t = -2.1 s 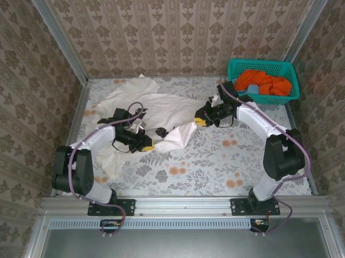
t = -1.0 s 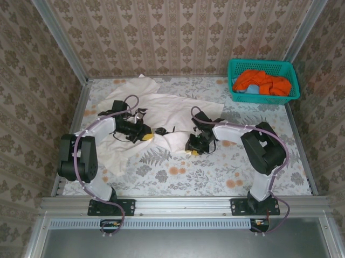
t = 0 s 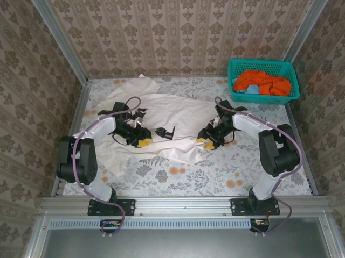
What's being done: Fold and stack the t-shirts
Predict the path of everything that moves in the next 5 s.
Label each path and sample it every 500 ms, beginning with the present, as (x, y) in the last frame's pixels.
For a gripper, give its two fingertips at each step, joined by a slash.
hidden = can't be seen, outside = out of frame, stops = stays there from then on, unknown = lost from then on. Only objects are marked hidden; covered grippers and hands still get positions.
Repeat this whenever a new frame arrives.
white t-shirt with robot arm print: (150, 123) (150, 121) (150, 119) (150, 118) (149, 116) (149, 116) (149, 116) (149, 116) (151, 116) stops
robot's left gripper: (148, 144)/(152, 141) (142, 126)/(147, 123) (145, 121)/(149, 119) (143, 108)/(148, 105) (130, 104)/(141, 98) (112, 147)/(119, 138) (113, 143)/(120, 135) (113, 141)/(121, 133) (111, 141)/(120, 133) (121, 144)/(129, 139) (123, 144)/(130, 140)
robot's right gripper: (198, 142)/(204, 147) (206, 124)/(213, 127) (202, 118)/(207, 119) (193, 95)/(203, 97) (211, 90)/(224, 92) (212, 143)/(220, 146) (203, 144)/(209, 146) (207, 146)/(208, 146) (209, 147)/(209, 147) (215, 156)/(216, 156) (216, 158)/(216, 158)

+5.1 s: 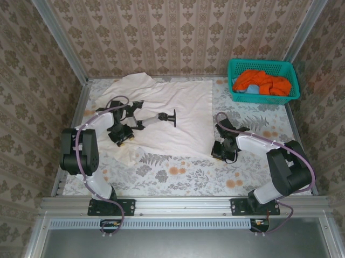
white t-shirt with robot arm print: (153, 118) (153, 118) (153, 118) (159, 121) (161, 122) (162, 123) (164, 119) (164, 116) (164, 116) (164, 116) (162, 120)
robot's left gripper: (124, 144)/(130, 140) (125, 144)/(129, 141) (125, 144)/(125, 144) (111, 157)/(111, 157) (106, 171)/(106, 171) (109, 164)/(109, 164) (113, 120)/(113, 120) (116, 109)/(118, 109) (114, 116)/(116, 115) (119, 144)/(120, 143) (113, 151)/(115, 149)
robot's right gripper: (216, 158)/(216, 158) (216, 158)/(216, 158) (217, 156)/(217, 157) (225, 158)/(226, 158) (233, 164)/(233, 164) (232, 159)/(232, 159) (229, 133)/(230, 133) (229, 128)/(231, 130) (221, 126)/(226, 129) (211, 142)/(213, 143) (213, 147)/(216, 149)

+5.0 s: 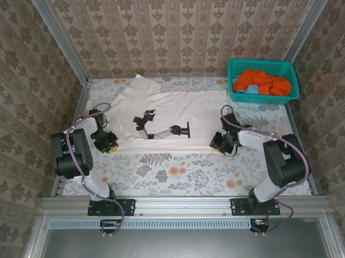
white t-shirt with robot arm print: (162, 120) (166, 131) (169, 133) stops
robot's left gripper: (113, 151)/(115, 149) (107, 163)/(110, 160) (114, 147)/(117, 144) (115, 159)/(117, 157) (115, 159)/(117, 157) (115, 159)/(117, 157) (114, 160)/(116, 158) (110, 161)/(113, 159) (116, 141)/(122, 138) (122, 161)/(126, 159) (114, 169)/(117, 166)
robot's right gripper: (213, 147)/(216, 149) (215, 157)/(223, 162) (170, 138)/(179, 138) (133, 155)/(142, 149) (135, 155)/(143, 149) (138, 153)/(138, 153) (147, 138)/(148, 138) (155, 138)/(163, 136) (201, 137)/(211, 140) (224, 160)/(231, 165) (222, 162)/(228, 168)

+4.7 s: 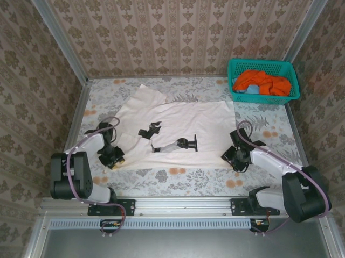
white t-shirt with robot arm print: (169, 133) (168, 135) (168, 136) (167, 137) (166, 141) (165, 144) stops
robot's left gripper: (116, 166)/(120, 163) (111, 168)/(115, 165) (125, 150)/(129, 148) (128, 163)/(131, 162) (125, 173)/(128, 172) (120, 170)/(124, 167) (127, 105)/(137, 99) (132, 93)/(140, 90) (133, 91)/(141, 88) (134, 94)/(140, 92) (135, 93)/(136, 93)
robot's right gripper: (224, 160)/(231, 166) (221, 164)/(228, 170) (214, 161)/(223, 166) (204, 168)/(211, 170) (203, 174)/(210, 176) (202, 176)/(213, 178) (208, 136)/(220, 139) (213, 126)/(225, 130) (213, 117)/(225, 121) (216, 116)/(228, 121) (218, 116)/(229, 120)

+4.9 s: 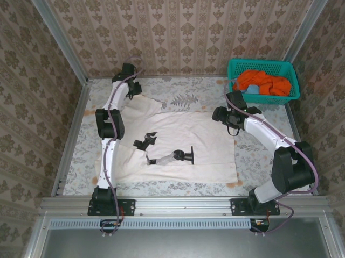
robot's left gripper: (135, 93)/(137, 93) (136, 93)/(136, 93) (147, 96)/(147, 96) (145, 92)/(145, 92) (146, 93)/(146, 93) (147, 92)/(147, 92) (147, 92)/(147, 92) (147, 92)/(147, 92) (147, 88)/(147, 88) (140, 86)/(140, 86) (137, 100)/(137, 100)
robot's right gripper: (217, 116)/(228, 121) (229, 115)/(239, 121) (231, 114)/(237, 119) (232, 106)/(238, 111) (231, 110)/(236, 114) (230, 109)/(234, 113) (231, 111)/(232, 112) (231, 111)/(232, 111) (230, 108)/(231, 108) (227, 106)/(228, 106) (224, 113)/(224, 114)

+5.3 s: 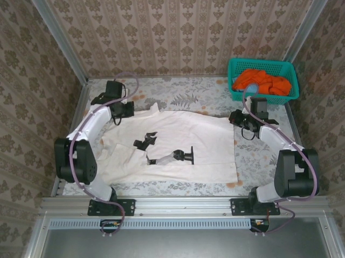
white t-shirt with robot arm print: (166, 147) (166, 149) (166, 151) stops
robot's left gripper: (130, 112)/(130, 112) (120, 123)/(120, 123) (115, 132)/(115, 132) (101, 142)/(105, 137) (107, 124)/(115, 118) (114, 120)/(120, 116) (116, 123)/(120, 121) (111, 121)/(111, 121) (99, 114)/(107, 110) (115, 132)/(125, 126) (113, 150)/(119, 144)
robot's right gripper: (230, 117)/(231, 117) (233, 118)/(233, 118) (233, 123)/(234, 123) (240, 128)/(243, 130) (232, 125)/(235, 127) (221, 126)/(223, 127) (222, 128)/(225, 130) (225, 128)/(228, 130) (224, 119)/(229, 124) (205, 123)/(211, 126) (167, 138)/(175, 139)

